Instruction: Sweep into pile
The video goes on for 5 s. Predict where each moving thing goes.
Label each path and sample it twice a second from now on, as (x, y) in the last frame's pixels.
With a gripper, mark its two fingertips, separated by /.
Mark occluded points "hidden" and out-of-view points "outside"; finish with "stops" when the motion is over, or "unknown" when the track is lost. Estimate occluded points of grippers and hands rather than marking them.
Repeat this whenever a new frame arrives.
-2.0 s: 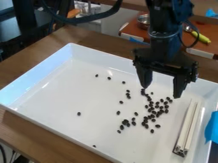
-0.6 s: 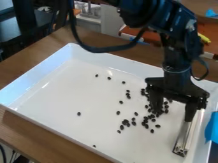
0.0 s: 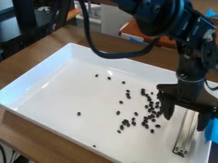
silver aluminium bar: (187, 128) (187, 128) (182, 125) (161, 117) (141, 111) (124, 105) (97, 97) (68, 90) (48, 84) (84, 83) (129, 89)
dark coffee beans: (143, 110) (143, 110) (143, 110) (140, 109) (130, 105) (117, 99) (94, 93) (67, 86) (50, 81) stops
black robot gripper: (168, 119)/(200, 131) (173, 123)/(198, 133) (175, 124)/(191, 131) (155, 116)/(169, 122) (135, 110)/(147, 115) (118, 103)/(129, 108) (91, 95)/(102, 100) (62, 87)/(72, 92) (41, 79)/(51, 85) (78, 77)/(89, 85) (123, 87)/(135, 93)

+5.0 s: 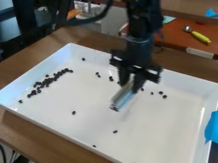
silver aluminium bar: (129, 89) (152, 96) (162, 101) (165, 102) (152, 96) (145, 95) (167, 96) (171, 102) (147, 98) (115, 91) (91, 86)
black robot gripper: (123, 87)/(135, 93) (146, 95)/(159, 100) (155, 100)/(170, 105) (158, 101)/(173, 106) (146, 95)/(159, 99) (139, 94)/(152, 97) (161, 95)/(175, 99) (165, 101)/(179, 105) (141, 97)/(154, 101) (109, 90)/(121, 93) (85, 84)/(96, 88)

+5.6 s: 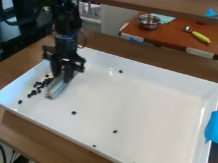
silver aluminium bar: (62, 80) (72, 76) (88, 75) (110, 80) (107, 80) (92, 78) (74, 74) (78, 72) (94, 88) (81, 99) (59, 93)
black robot gripper: (57, 78)/(67, 82) (66, 72)/(77, 77) (83, 71)/(94, 77) (105, 76)/(115, 82) (102, 77)/(112, 83) (87, 75)/(97, 80) (68, 70)/(79, 76) (73, 67)/(84, 72) (89, 85)/(100, 90) (75, 95)/(86, 102) (54, 88)/(64, 96)

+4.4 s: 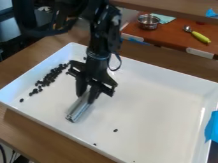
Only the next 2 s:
silver aluminium bar: (85, 100) (64, 94) (48, 87) (77, 73) (105, 76)
black robot gripper: (80, 97)/(90, 103) (58, 90)/(69, 97) (43, 83)/(53, 91) (72, 69)/(83, 75) (99, 72)/(111, 78)

